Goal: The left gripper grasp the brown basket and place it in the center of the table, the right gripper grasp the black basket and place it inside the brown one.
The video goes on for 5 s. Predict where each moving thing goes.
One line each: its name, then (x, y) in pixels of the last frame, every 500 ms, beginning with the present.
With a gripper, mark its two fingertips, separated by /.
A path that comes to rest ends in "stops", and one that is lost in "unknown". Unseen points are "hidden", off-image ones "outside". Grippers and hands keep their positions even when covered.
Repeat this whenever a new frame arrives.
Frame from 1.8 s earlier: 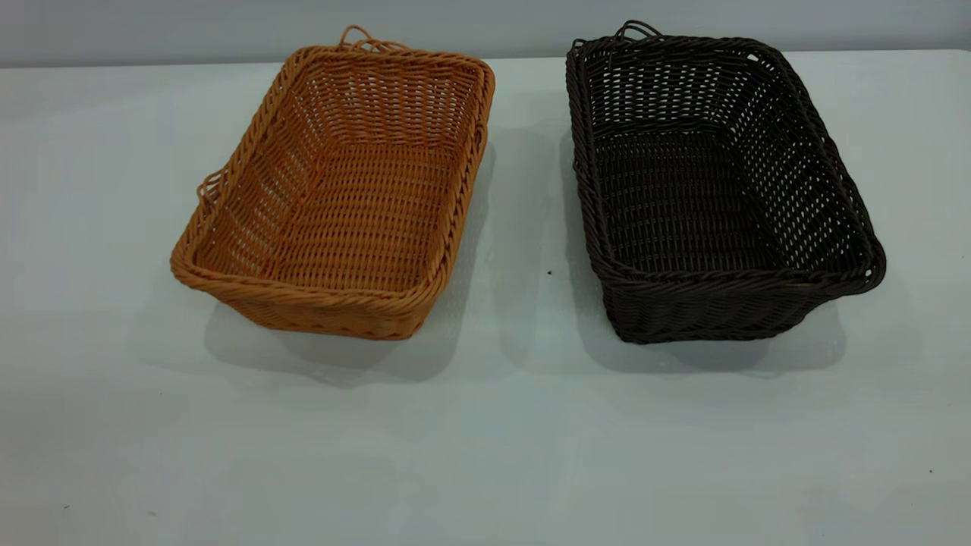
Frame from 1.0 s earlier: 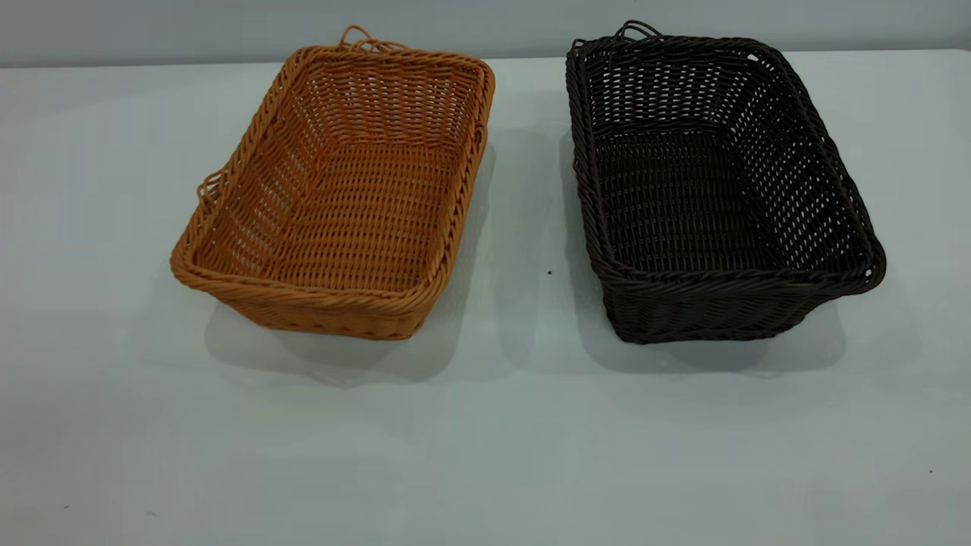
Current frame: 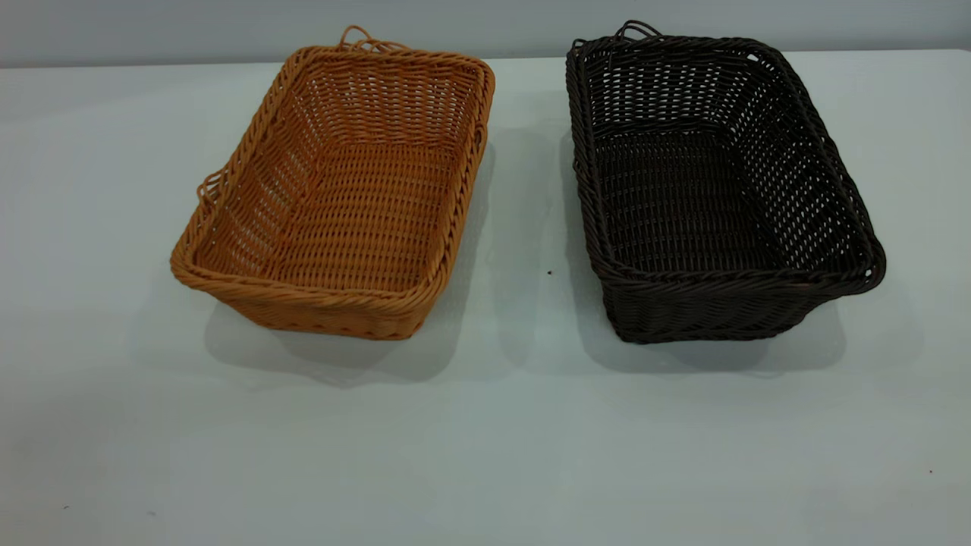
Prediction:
black wicker basket: (716, 190) (716, 190) (716, 190) (716, 190) (716, 190) (716, 190) (716, 190) (716, 190) (716, 190) (706, 159) (696, 100)
robot's left gripper: outside outside outside outside outside outside outside/(19, 43) (150, 127)/(209, 124) (232, 186)/(284, 186) (254, 205)/(272, 205) (255, 200)/(262, 202)
robot's right gripper: outside outside (844, 207)/(915, 229) (614, 240)/(679, 313) (623, 245)/(657, 322) (659, 264)/(685, 329) (678, 279)/(703, 338) (681, 279)/(705, 338) (682, 279)/(706, 337) (693, 297)/(702, 318) (712, 225)/(717, 236)

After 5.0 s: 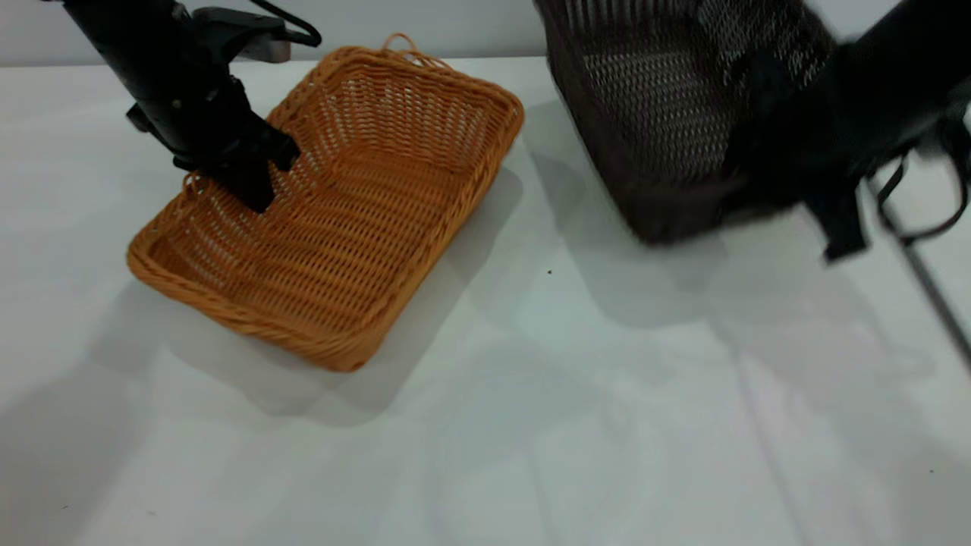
brown wicker basket: (329, 209) (387, 239) (419, 249) (428, 245) (432, 243) (432, 243) (435, 246) (460, 247) (485, 248) stops
black wicker basket: (701, 83) (709, 25) (716, 0) (723, 0) (700, 0) (531, 24) (462, 131) (459, 193) (485, 203) stops
robot's left gripper: (256, 200)/(262, 202) (368, 179)/(369, 186) (425, 183)/(425, 190) (432, 119)/(435, 158) (386, 18)/(386, 68) outside outside outside outside outside outside
robot's right gripper: (719, 206)/(723, 216) (753, 30)/(759, 40) (799, 5)/(806, 14) outside outside (696, 39)/(706, 45) (609, 202)/(620, 205) (650, 221)/(662, 222) (629, 215)/(682, 220) (704, 63)/(775, 58) outside

